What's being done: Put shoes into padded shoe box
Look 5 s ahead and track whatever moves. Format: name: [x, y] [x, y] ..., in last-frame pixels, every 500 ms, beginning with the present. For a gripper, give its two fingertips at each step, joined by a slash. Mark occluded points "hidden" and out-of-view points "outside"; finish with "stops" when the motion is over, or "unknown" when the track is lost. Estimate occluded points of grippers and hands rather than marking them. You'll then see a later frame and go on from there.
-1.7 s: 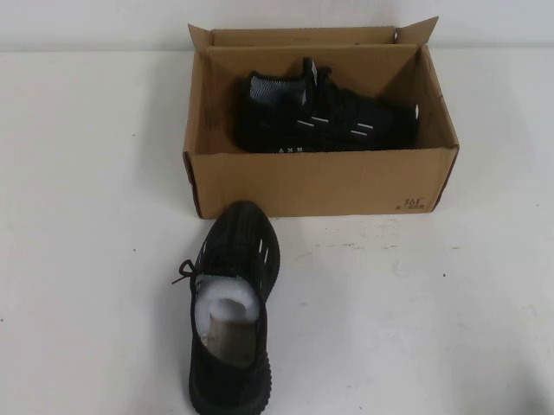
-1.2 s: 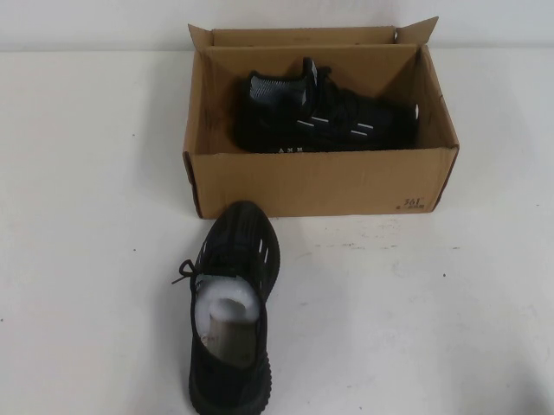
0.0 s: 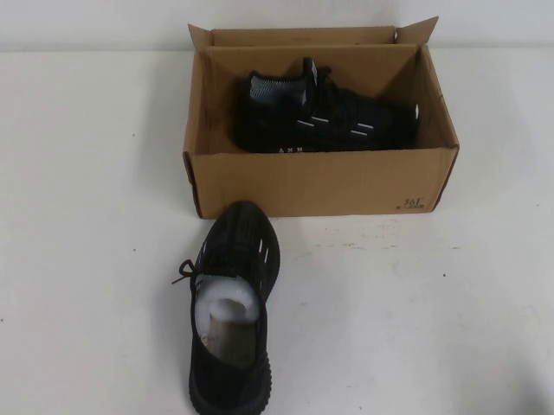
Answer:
black sneaker with white stripes: [233, 310] [233, 310] [233, 310] [233, 310] [233, 310] [233, 310] [233, 310] [232, 311] [260, 288] [315, 196] [321, 96]
robot's left gripper: outside outside [52, 325]/[52, 325] [181, 264]/[181, 264] [217, 239]/[216, 284] [228, 246]/[224, 284] [223, 253]/[219, 280] [225, 269]/[224, 276] [244, 254]/[244, 255] [300, 128]/[301, 128] [308, 41]/[309, 41]

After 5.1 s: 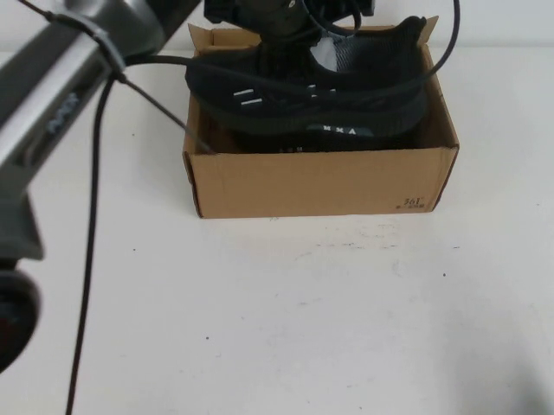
black sneaker with white stripes: [314, 89] [315, 112] [319, 105] [319, 122] [319, 132] [320, 138] [321, 144] [321, 149] stops
robot's left gripper: [311, 40]/[312, 40] [300, 67]/[301, 67] [306, 58]/[307, 58] [308, 82]/[309, 82] [322, 99]/[323, 99] [322, 121]/[323, 121] [325, 126]/[325, 126] [327, 127]/[358, 132] [303, 76]/[320, 81] [242, 93]/[242, 93] [162, 187]/[163, 188]

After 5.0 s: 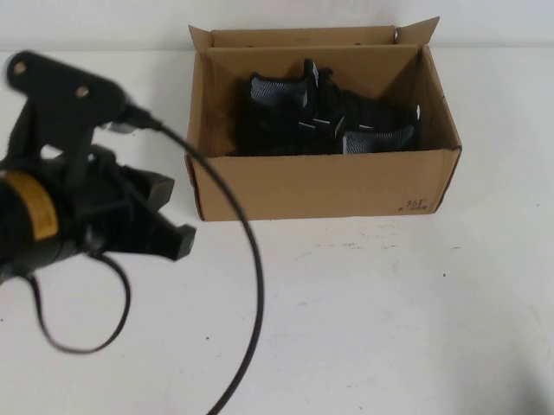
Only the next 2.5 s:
robot's left gripper: [162, 187]/[163, 188] [148, 196]/[148, 196] [74, 181]/[74, 182] outside outside outside

